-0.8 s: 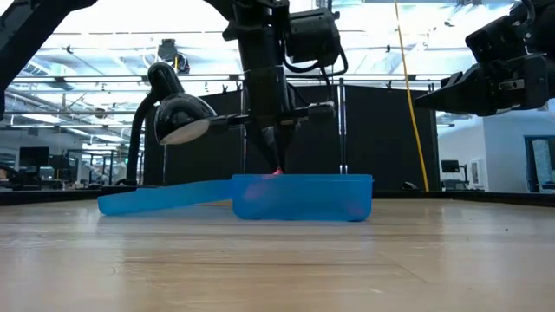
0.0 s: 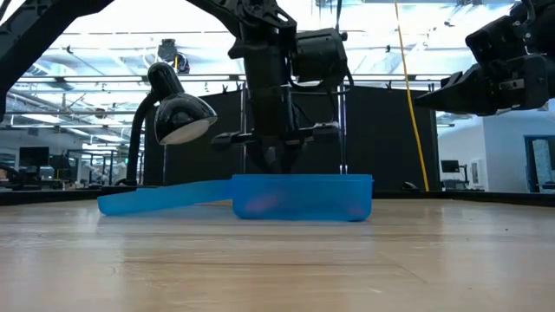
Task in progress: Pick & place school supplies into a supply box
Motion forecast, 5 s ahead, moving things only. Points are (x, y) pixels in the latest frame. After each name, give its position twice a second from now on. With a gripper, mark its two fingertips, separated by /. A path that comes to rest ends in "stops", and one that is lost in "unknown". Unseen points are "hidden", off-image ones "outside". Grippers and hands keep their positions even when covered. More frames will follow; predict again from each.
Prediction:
robot's left gripper: (283, 195)/(288, 194) (278, 181)/(295, 180) (281, 102)/(292, 101) outside outside (175, 47)/(175, 47) (153, 81)/(153, 81) (149, 91)/(149, 91) (132, 67)/(132, 67) (128, 61)/(128, 61) (124, 64)/(124, 64)
robot's right gripper: (420, 98)/(420, 98) (420, 99)/(420, 99) (420, 99)/(420, 99) (420, 55)/(420, 55) (419, 56)/(419, 56) (418, 53)/(418, 53) (415, 65)/(415, 65) (416, 71)/(416, 71) (427, 51)/(427, 51) (433, 44)/(433, 44) (437, 40)/(437, 40)

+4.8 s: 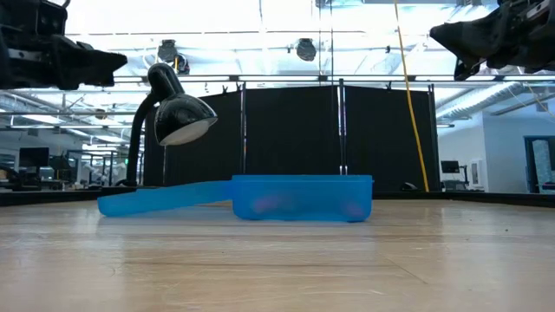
robot's left gripper: (126, 57)/(126, 57) (128, 68)/(127, 68) stops

